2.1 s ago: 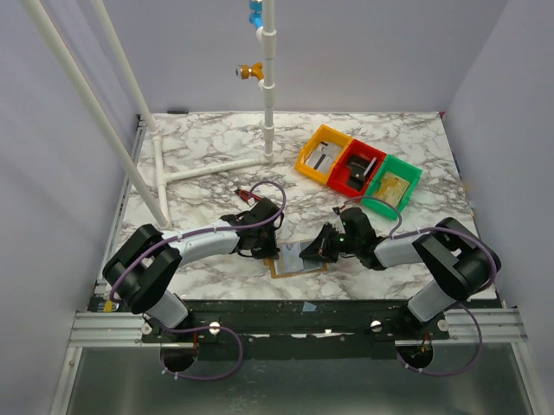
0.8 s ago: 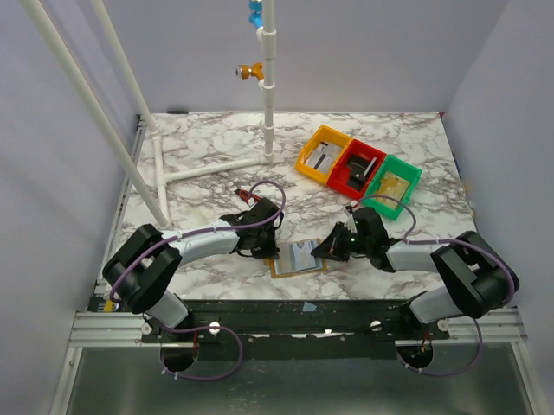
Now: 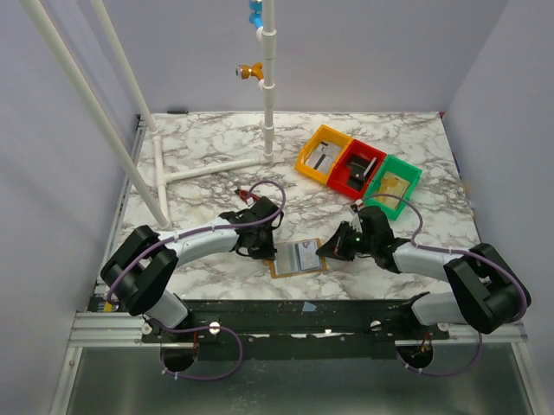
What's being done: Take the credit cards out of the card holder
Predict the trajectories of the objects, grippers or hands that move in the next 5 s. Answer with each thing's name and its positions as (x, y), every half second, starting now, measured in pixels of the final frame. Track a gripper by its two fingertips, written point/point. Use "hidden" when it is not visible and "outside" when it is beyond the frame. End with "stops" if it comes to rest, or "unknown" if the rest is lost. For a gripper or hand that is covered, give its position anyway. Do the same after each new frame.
silver credit card: (309, 254) (305, 245) (302, 236) (298, 228) (297, 223) (299, 218) (300, 213) (299, 207) (305, 172) (322, 157) (322, 158)
robot's left gripper: (273, 257)/(275, 257) (266, 244)/(286, 240) (276, 244)/(294, 239) (286, 234)/(297, 225) (296, 223)/(297, 221) (298, 217)/(298, 217) (299, 214)/(299, 214) (284, 223)/(296, 212) (251, 228)/(274, 220) (246, 226)/(271, 219) (246, 225)/(270, 218)
robot's right gripper: (318, 251)/(318, 251) (316, 247)/(316, 247) (313, 238)/(313, 238) (308, 223)/(308, 223) (306, 220)/(306, 220) (302, 209)/(306, 217) (302, 207)/(302, 207) (301, 198)/(301, 198) (310, 165)/(310, 165) (323, 144)/(323, 144) (326, 144)/(326, 144)

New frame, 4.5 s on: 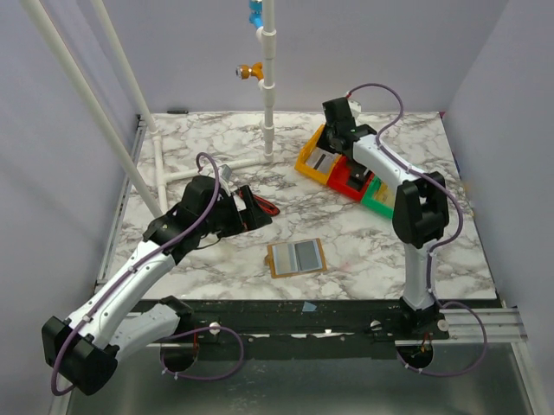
robot's left gripper: (246, 226)/(271, 219) (246, 225)/(270, 218) (245, 225)/(270, 218) (245, 225)/(270, 218) (249, 227)/(273, 219) (270, 240)/(286, 236) (284, 248)/(284, 248) (282, 256)/(282, 256) stops
robot's right gripper: (323, 144)/(323, 144) (326, 144)/(326, 144) (318, 144)/(326, 150) (317, 132)/(334, 144) (327, 162)/(349, 174) (318, 221)/(336, 230) (311, 237)/(323, 241) (315, 249)/(317, 250) (315, 253)/(321, 255) stops

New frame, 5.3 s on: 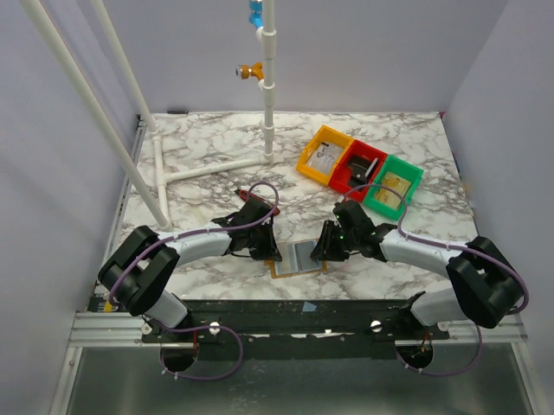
robot's right gripper: (312, 255)/(319, 257) (308, 253)/(315, 255) (295, 254)/(302, 256) (283, 256)/(290, 257) (294, 249)/(301, 251) (295, 252)/(301, 255) (297, 253)/(301, 255) (298, 254)/(300, 256) (300, 255)/(300, 255) (304, 254)/(304, 254) (308, 254)/(308, 254)

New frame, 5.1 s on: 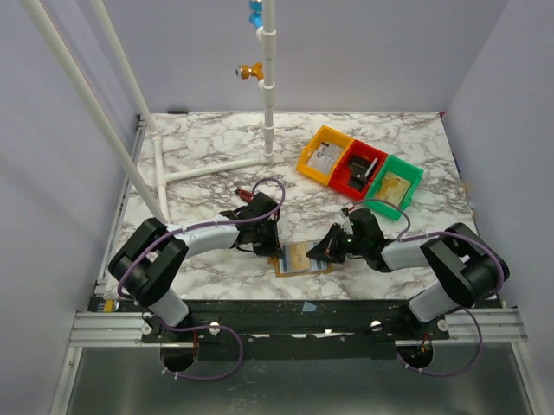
gold credit card: (299, 256) (304, 255) (309, 255) (312, 254) (314, 251) (311, 244) (304, 231) (301, 227) (301, 225) (304, 224) (305, 223)
robot's left gripper: (282, 254)/(282, 254) (282, 254)/(282, 254) (282, 254)/(282, 254) (282, 254)/(282, 254) (275, 255)/(276, 255) (274, 238)/(293, 233) (290, 233)/(301, 225) (302, 226)/(302, 226) (303, 225)/(303, 225) (305, 222)/(305, 222) (307, 222)/(307, 222)
robot's right gripper: (308, 254)/(308, 254) (313, 253)/(313, 253) (318, 251)/(318, 251) (321, 251)/(321, 251) (323, 250)/(323, 250) (319, 240)/(319, 240) (312, 226)/(312, 226) (310, 223)/(310, 223) (309, 215)/(312, 222) (307, 210)/(308, 214) (307, 213)/(307, 213)

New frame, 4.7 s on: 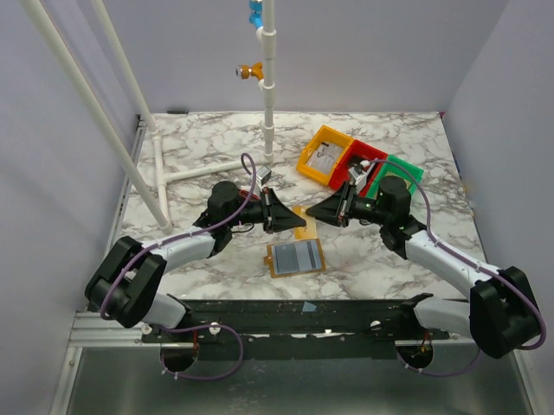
gold credit card: (305, 223) (306, 223) (318, 208) (348, 200) (389, 195) (392, 194) stops
robot's left gripper: (306, 222)/(306, 222) (307, 225)/(308, 221) (291, 237)/(302, 226) (269, 231)/(290, 227) (261, 236)/(282, 235) (257, 237)/(279, 238) (256, 234)/(278, 236) (256, 233)/(279, 234) (256, 231)/(279, 231) (255, 232)/(279, 230) (252, 245)/(276, 240)
robot's right gripper: (307, 212)/(307, 213) (307, 212)/(307, 212) (322, 198)/(322, 198) (356, 190)/(356, 190) (396, 187)/(396, 187) (408, 173)/(408, 173) (406, 182)/(407, 182) (392, 173)/(414, 181) (384, 159)/(411, 172) (365, 173)/(391, 186) (326, 212)/(351, 220)

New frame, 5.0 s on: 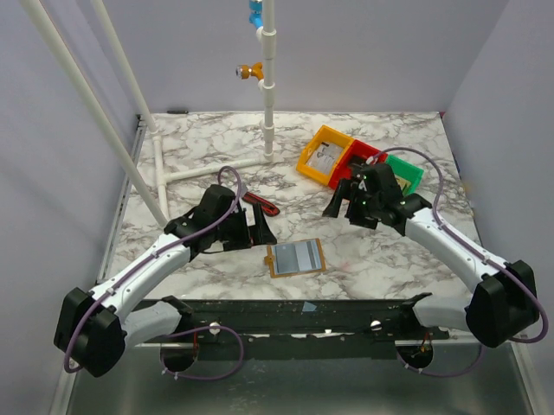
robot's left gripper: (252, 246)/(276, 240) (258, 255)/(282, 249) (267, 260)/(290, 254) (271, 259)/(289, 254) (280, 261)/(281, 261) (281, 264)/(281, 264) (280, 264)/(280, 264) (270, 262)/(270, 262) (268, 262)/(268, 262) (276, 256)/(276, 256) (277, 256)/(277, 256)
robot's right gripper: (326, 213)/(351, 221) (305, 236)/(328, 243) (298, 243)/(320, 252) (297, 247)/(318, 256) (295, 247)/(316, 256) (290, 248)/(310, 258) (284, 243)/(301, 255) (270, 243)/(287, 255) (272, 239)/(290, 250) (282, 247)/(300, 257) (284, 248)/(301, 257)

